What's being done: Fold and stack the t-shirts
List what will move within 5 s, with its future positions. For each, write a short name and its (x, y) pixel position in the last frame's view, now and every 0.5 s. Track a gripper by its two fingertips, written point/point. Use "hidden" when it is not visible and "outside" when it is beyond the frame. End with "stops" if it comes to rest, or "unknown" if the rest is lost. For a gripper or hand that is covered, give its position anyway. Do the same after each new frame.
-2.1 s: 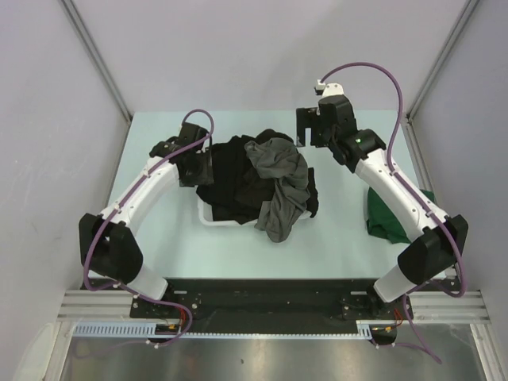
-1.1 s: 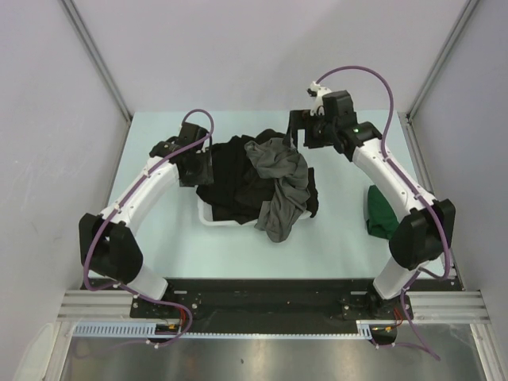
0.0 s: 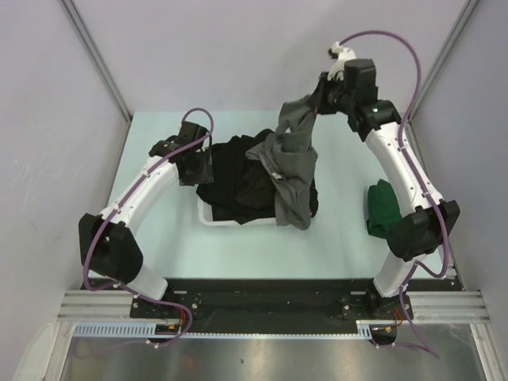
gray t-shirt: (290, 163) (328, 133) (360, 131) (385, 140) (369, 138) (350, 135) (340, 144) (337, 148) stops
white laundry basket: (256, 188) (256, 188) (256, 188) (256, 188) (256, 188) (256, 188) (256, 188) (256, 187) (257, 184) (236, 174) (193, 154)
pile of black t-shirts: (256, 178) (256, 178) (256, 178) (256, 178) (256, 178) (256, 178) (256, 178) (257, 177) (260, 175) (238, 163) (191, 142)
robot's left gripper: (195, 184)/(210, 182) (195, 184)/(210, 183) (197, 182)/(211, 180) (198, 182)/(212, 181) (196, 189)/(211, 188) (195, 189)/(209, 188) (194, 193)/(208, 192) (193, 196)/(206, 195) (205, 195)/(206, 195) (196, 183)/(200, 183) (149, 175)/(153, 173)
robot's right gripper: (309, 102)/(309, 102) (361, 52)/(361, 52) (402, 56)/(402, 56) (415, 62)/(415, 62) (371, 74)/(371, 74) (362, 58)/(364, 58) (347, 69)/(366, 72) (340, 96)/(360, 99) (330, 100)/(351, 101) (311, 131)/(328, 132) (308, 144)/(325, 144)

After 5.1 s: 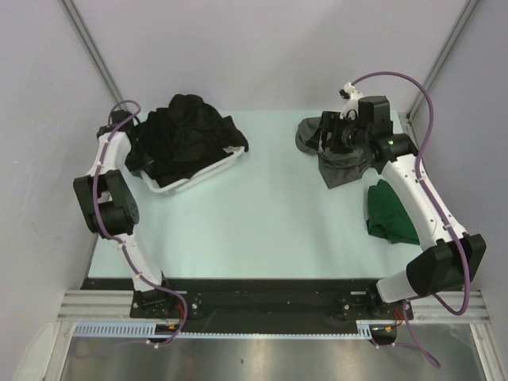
white laundry basket: (188, 152) (187, 161) (191, 169) (196, 176) (191, 173) (186, 170) (201, 169) (219, 169) (236, 169) stops
pile of black t-shirts: (186, 140) (183, 151) (188, 160) (194, 168) (189, 166) (183, 163) (198, 162) (217, 162) (235, 161) stops
robot's left gripper: (145, 176)/(148, 174) (145, 195)/(149, 193) (150, 203)/(154, 201) (152, 210)/(156, 208) (151, 210)/(155, 208) (153, 211)/(159, 209) (172, 212)/(181, 209) (189, 209)/(199, 208) (194, 199)/(212, 199) (200, 176)/(220, 176) (213, 177)/(228, 177)
robot's right gripper: (307, 144)/(325, 144) (293, 146)/(309, 147) (248, 170)/(263, 169) (246, 171)/(255, 171) (251, 170)/(251, 170) (237, 151)/(237, 151) (215, 140)/(215, 140) (214, 138)/(220, 140) (245, 102)/(257, 105) (270, 110)/(282, 113) (290, 142)/(291, 143)

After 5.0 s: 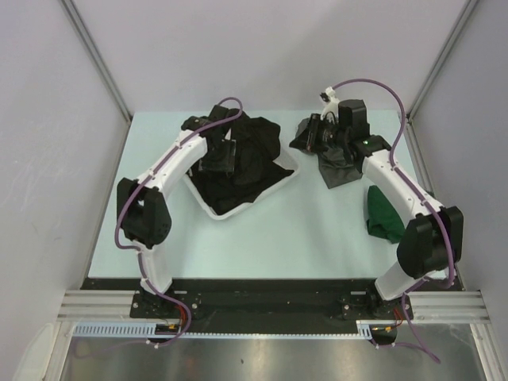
white laundry basket: (239, 169) (239, 169) (239, 169) (235, 167) (222, 161) (205, 155) (196, 151) (189, 149) (189, 149) (187, 149) (178, 147)
pile of black t-shirts: (238, 161) (238, 161) (238, 161) (234, 159) (219, 154) (202, 147) (188, 143) (178, 141) (178, 141) (176, 140) (169, 138)
robot's left gripper: (213, 175)/(229, 176) (213, 161)/(231, 160) (207, 157)/(225, 156) (203, 163)/(222, 163) (202, 163)/(222, 162) (198, 161)/(217, 160) (194, 165)/(214, 164) (199, 165)/(214, 164) (229, 168)/(229, 168) (246, 174)/(246, 174) (238, 170)/(238, 170)
robot's right gripper: (291, 145)/(292, 145) (297, 186)/(305, 188) (293, 187)/(302, 189) (289, 181)/(289, 181) (267, 170)/(267, 170) (240, 170)/(240, 170) (223, 164)/(223, 164) (238, 158)/(238, 158) (285, 111)/(293, 112) (305, 119)/(314, 119) (309, 122)/(319, 121)

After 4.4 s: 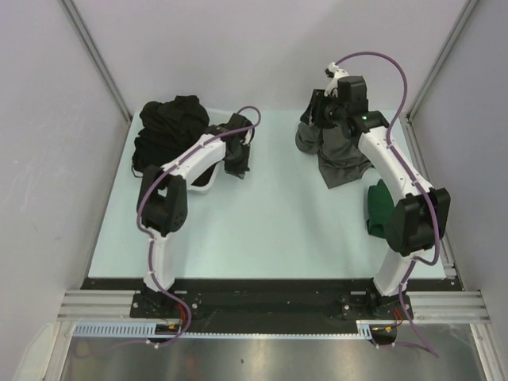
white laundry basket: (189, 149) (180, 147) (171, 146) (163, 144) (156, 143) (149, 142) (144, 141) stops
pile of black t-shirts: (178, 141) (171, 139) (163, 137) (156, 136) (149, 135) (142, 134) (136, 134) stops
robot's left gripper: (243, 178)/(243, 178) (241, 172)/(241, 172) (236, 165)/(236, 165) (216, 158)/(216, 158) (216, 157)/(216, 157) (212, 158)/(212, 158) (203, 156)/(206, 156) (223, 148)/(231, 147) (241, 138)/(256, 138) (240, 134)/(258, 133) (240, 122)/(253, 128)
robot's right gripper: (301, 119)/(310, 119) (309, 119)/(319, 118) (309, 128)/(320, 127) (305, 132)/(315, 131) (300, 136)/(311, 135) (302, 143)/(313, 143) (300, 144)/(313, 143) (299, 147)/(325, 142) (321, 153)/(348, 153) (319, 171)/(344, 172) (336, 172)/(362, 176)

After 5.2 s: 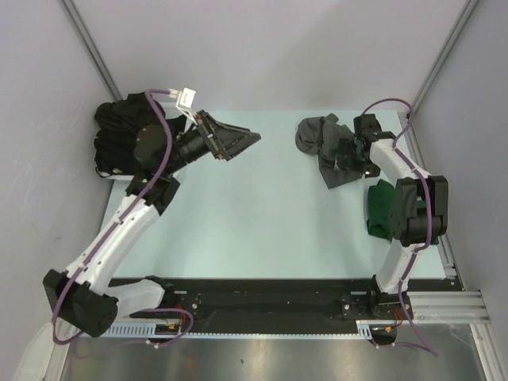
gray t-shirt: (337, 148) (337, 148) (337, 148) (337, 148) (337, 148) (337, 148) (336, 148) (304, 130) (282, 138) (288, 137) (291, 138)
robot's left gripper: (251, 131)/(260, 134) (250, 139)/(262, 141) (248, 144)/(262, 147) (248, 146)/(262, 149) (248, 147)/(262, 150) (249, 146)/(263, 149) (250, 146)/(265, 147) (249, 153)/(266, 152) (247, 155)/(264, 153) (246, 154)/(264, 152) (256, 155)/(275, 154)
robot's right gripper: (339, 172)/(365, 176) (341, 173)/(366, 176) (344, 175)/(366, 178) (345, 175)/(359, 178) (346, 170)/(359, 172) (355, 175)/(358, 176) (352, 166)/(352, 166) (298, 97)/(298, 97) (280, 71)/(280, 71) (294, 71)/(294, 71) (295, 74)/(295, 74)

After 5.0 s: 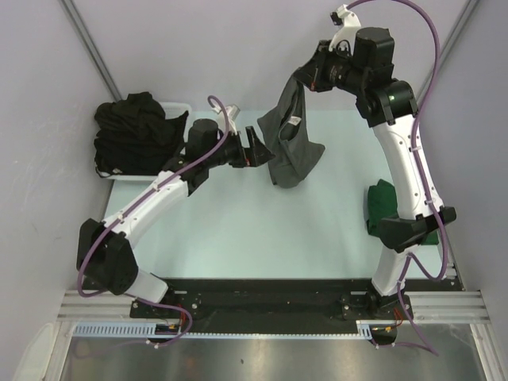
gray t-shirt: (291, 138) (291, 139) (291, 148) (280, 152) (259, 154) (239, 158) (219, 162) (203, 145) (188, 127) (189, 141) (234, 112)
robot's left gripper: (256, 156)/(275, 155) (266, 152)/(283, 152) (275, 149)/(275, 149) (255, 93)/(255, 93) (221, 48)/(221, 48) (199, 68)/(199, 68) (241, 82)/(241, 82) (268, 44)/(268, 44) outside (203, 24)/(203, 24) (206, 23)/(206, 23)
robot's right gripper: (295, 74)/(295, 74) (296, 75)/(296, 75) (295, 77)/(295, 77) (292, 108)/(302, 107) (295, 115)/(306, 114) (294, 137)/(304, 137) (296, 138)/(307, 139) (305, 140)/(316, 141) (288, 145)/(298, 145) (274, 155)/(292, 156) (271, 160)/(292, 161)

